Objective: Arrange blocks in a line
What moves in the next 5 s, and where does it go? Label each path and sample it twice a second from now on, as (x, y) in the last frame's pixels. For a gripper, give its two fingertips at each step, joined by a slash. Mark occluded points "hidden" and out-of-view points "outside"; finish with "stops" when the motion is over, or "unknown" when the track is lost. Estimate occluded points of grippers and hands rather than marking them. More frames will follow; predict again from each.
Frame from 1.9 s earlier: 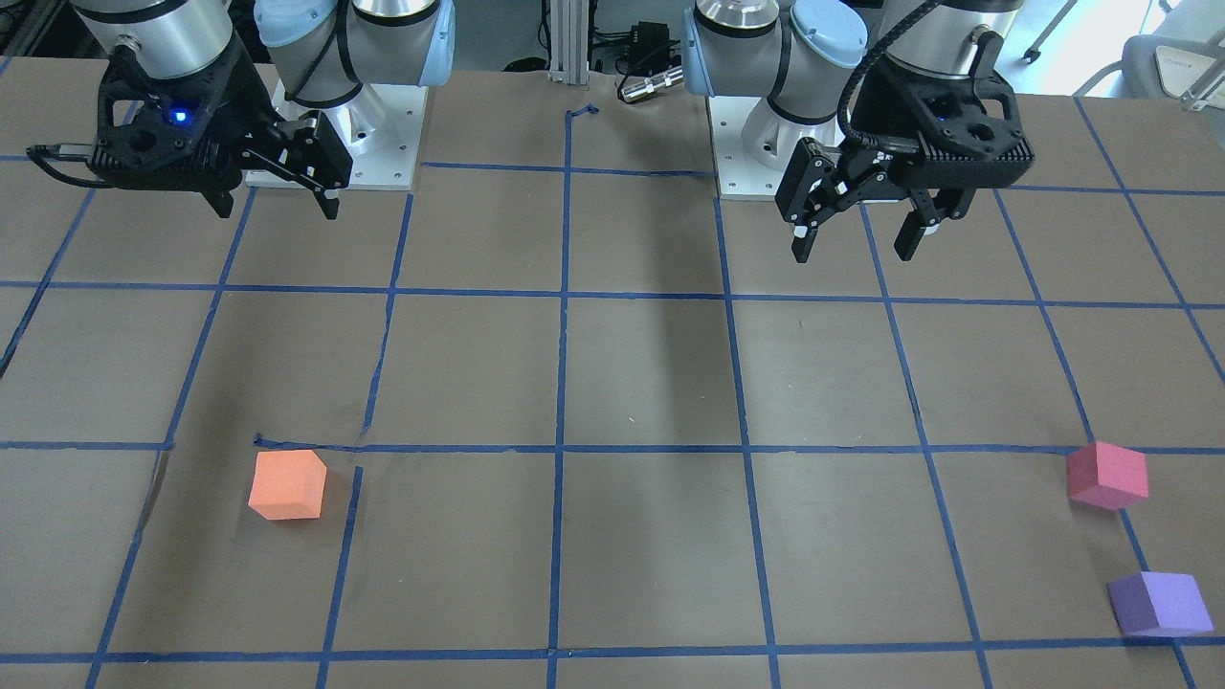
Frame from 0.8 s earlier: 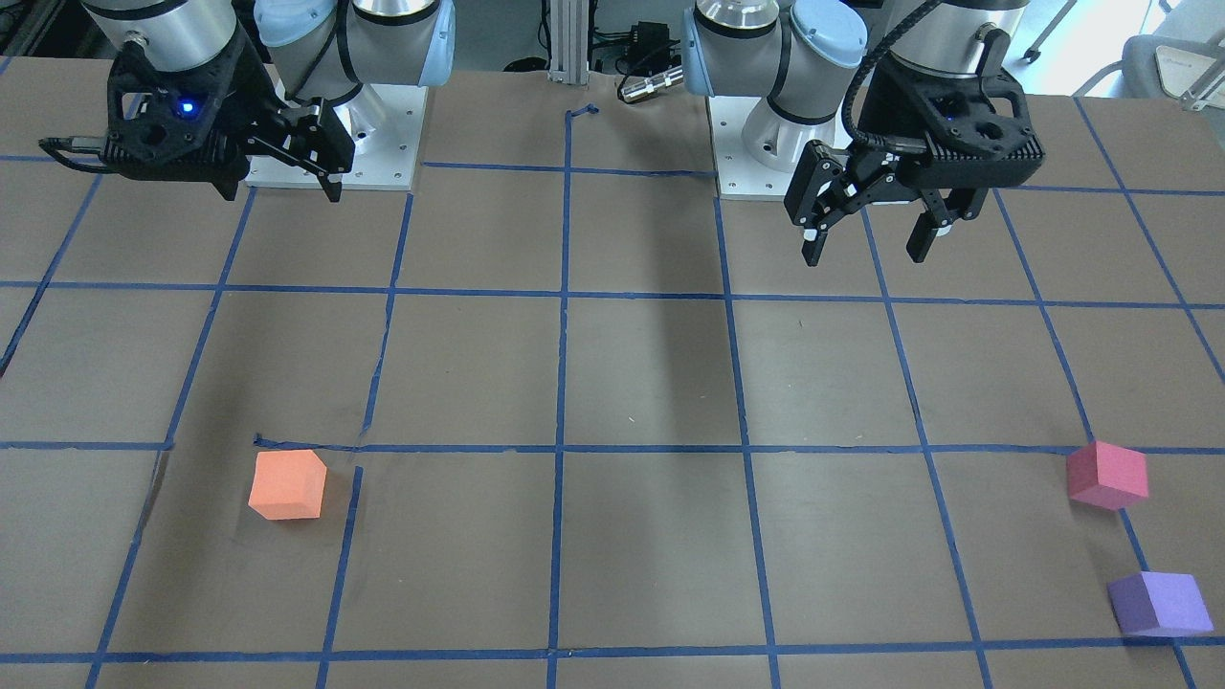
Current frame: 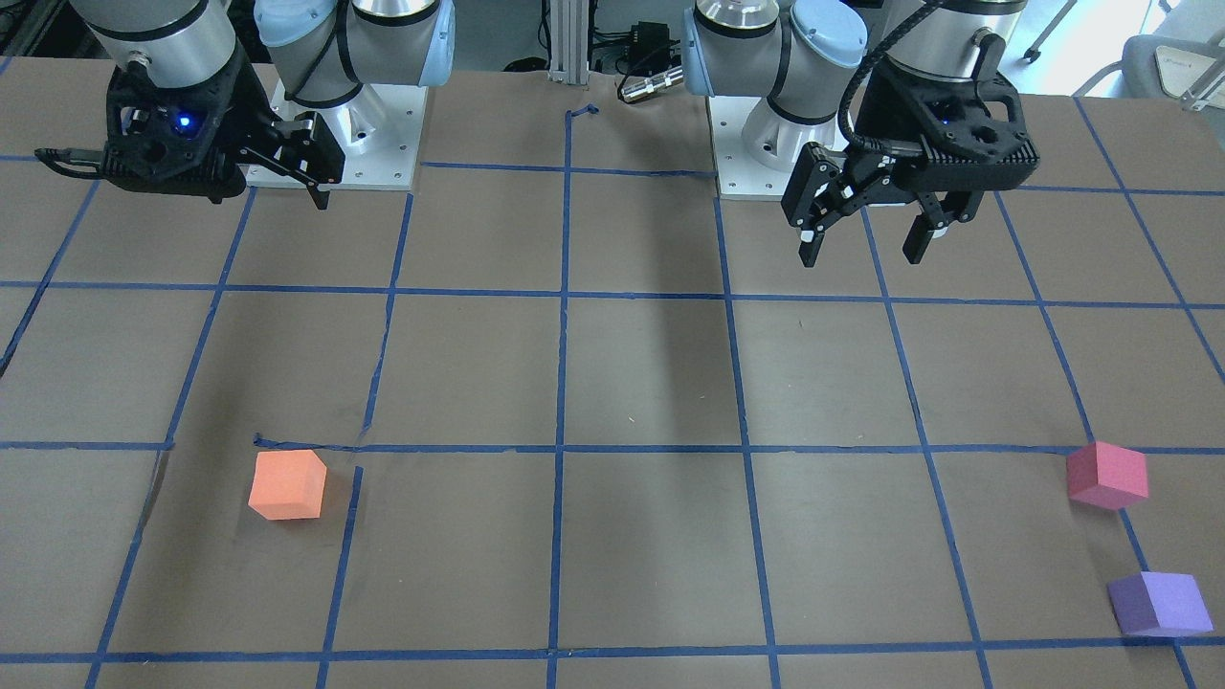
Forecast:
orange block: (287, 484) (287, 484) (287, 484) (287, 484) (287, 484) (287, 484) (287, 484) (287, 484) (351, 488) (430, 492) (509, 497)
robot's right gripper: (320, 207)/(224, 201) (313, 244)/(216, 237) (305, 357)/(213, 351) (303, 454)/(217, 452) (292, 487)/(209, 493) (313, 486)/(233, 494) (321, 488)/(244, 501) (322, 492)/(248, 504) (309, 498)/(262, 505) (373, 497)/(322, 500) (523, 498)/(475, 496)

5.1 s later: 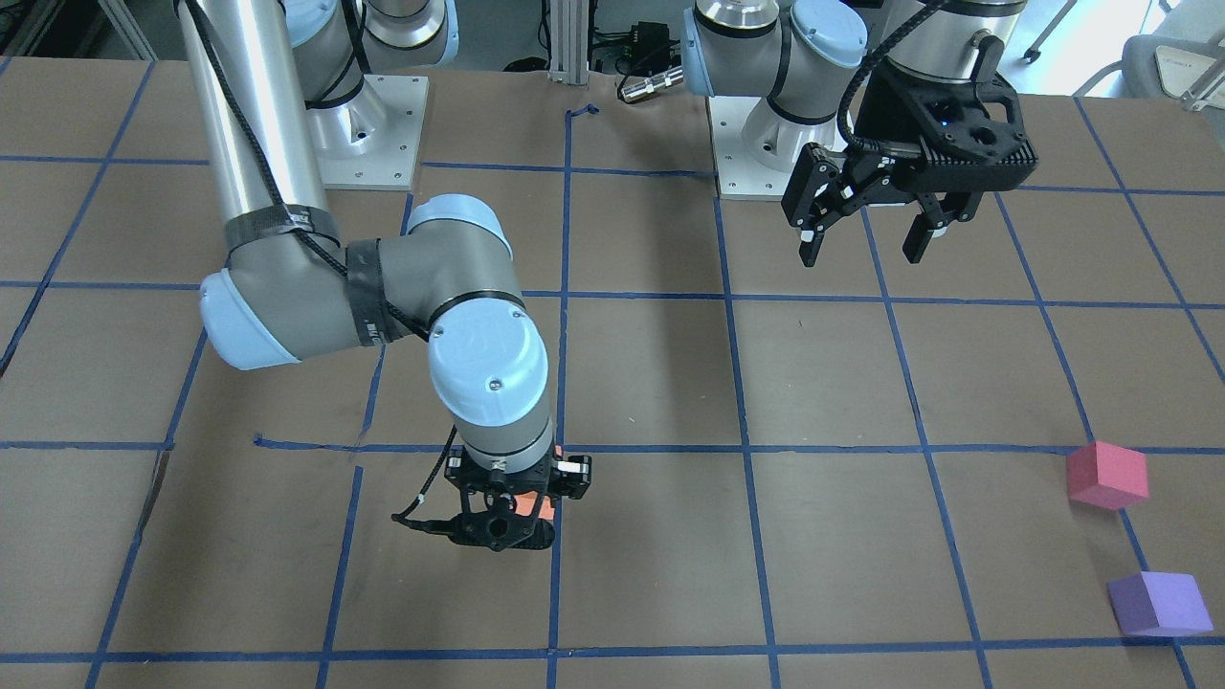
orange block: (526, 498) (601, 496) (629, 494) (647, 491) (648, 488) (649, 484) (649, 484) (649, 484) (649, 484) (649, 484) (660, 491)
robot's left gripper: (904, 258)/(809, 261) (904, 258)/(809, 261) (904, 259)/(810, 262) (906, 260)/(812, 264) (909, 278)/(816, 284) (892, 339)/(805, 348) (825, 430)/(746, 437) (719, 474)/(641, 474) (700, 490)/(625, 480) (686, 490)/(615, 481) (676, 491)/(609, 482)
robot's right gripper: (551, 498)/(503, 495) (629, 494)/(585, 490) (664, 495)/(621, 494) (679, 490)/(607, 487) (600, 468)/(519, 463) (423, 405)/(329, 405) (362, 325)/(268, 325) (355, 313)/(260, 313) (348, 294)/(252, 294) (345, 282)/(247, 281) (344, 279)/(246, 278)

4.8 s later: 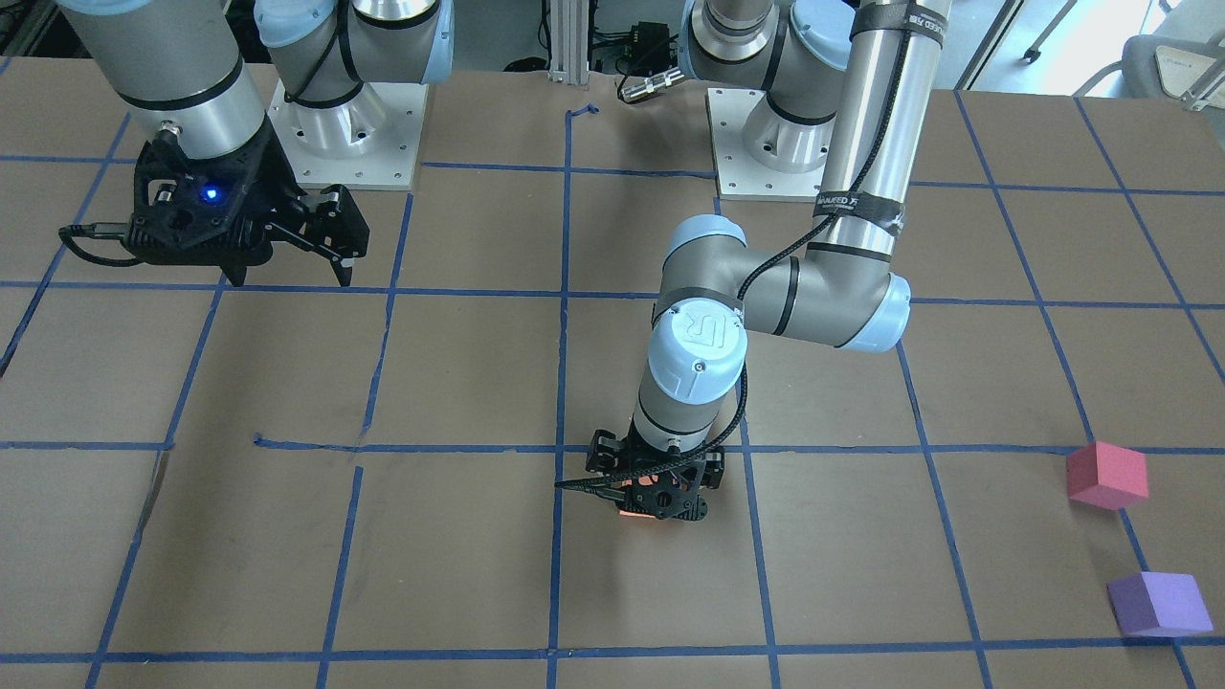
orange block: (649, 484) (682, 506) (715, 527) (806, 560) (926, 579) (1010, 564) (1094, 549) (1125, 544) stops
robot's left gripper: (679, 490)/(609, 480) (665, 496)/(618, 489) (689, 519)/(647, 515) (827, 567)/(785, 569) (968, 590)/(925, 592) (1074, 566)/(1033, 569) (1131, 551)/(1091, 555) (1138, 550)/(1101, 552) stops
robot's right gripper: (345, 280)/(247, 279) (343, 278)/(245, 277) (332, 279)/(233, 276) (330, 281)/(231, 277) (330, 282)/(231, 278) (337, 288)/(239, 285) (341, 293)/(243, 291) (346, 304)/(249, 304) (345, 302)/(248, 301) (337, 230)/(235, 229) (332, 204)/(229, 202)

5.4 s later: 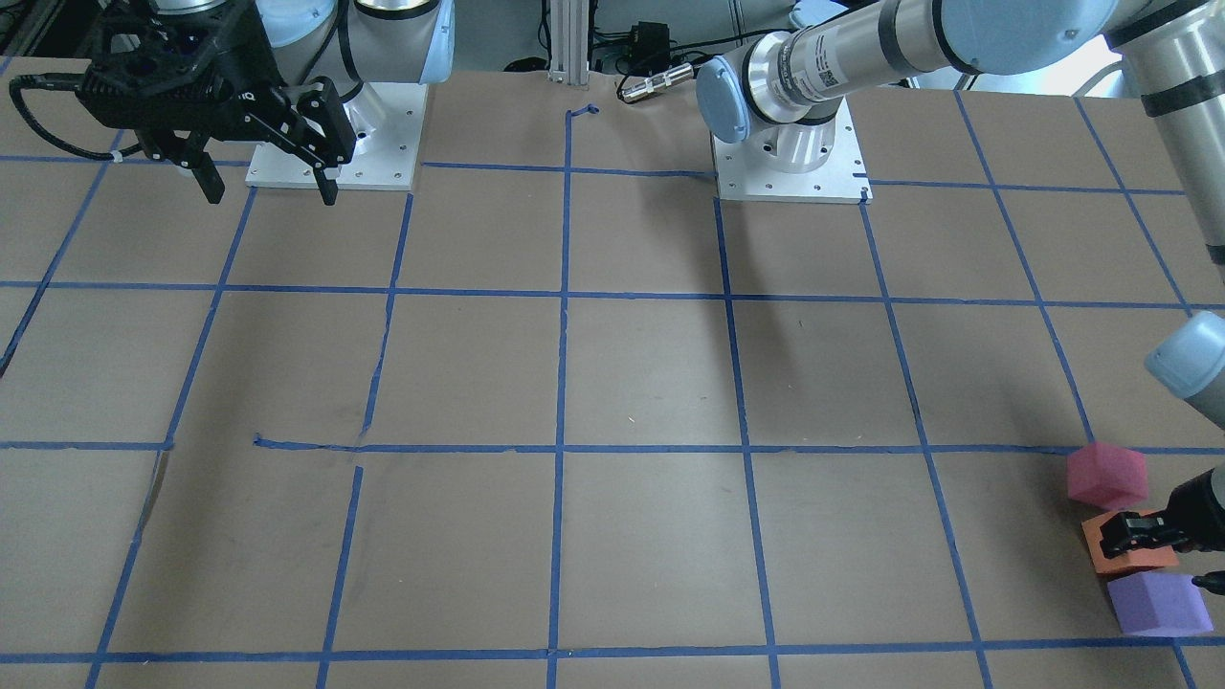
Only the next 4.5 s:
robot's left gripper: (1144, 554)/(1106, 554) (1150, 556)/(1112, 556) (1153, 553)/(1114, 552) (1191, 545)/(1121, 543) outside/(1163, 476) outside/(1186, 328) outside/(1144, 236) (1106, 252)/(1011, 256) (960, 244)/(869, 263) (904, 240)/(813, 257)

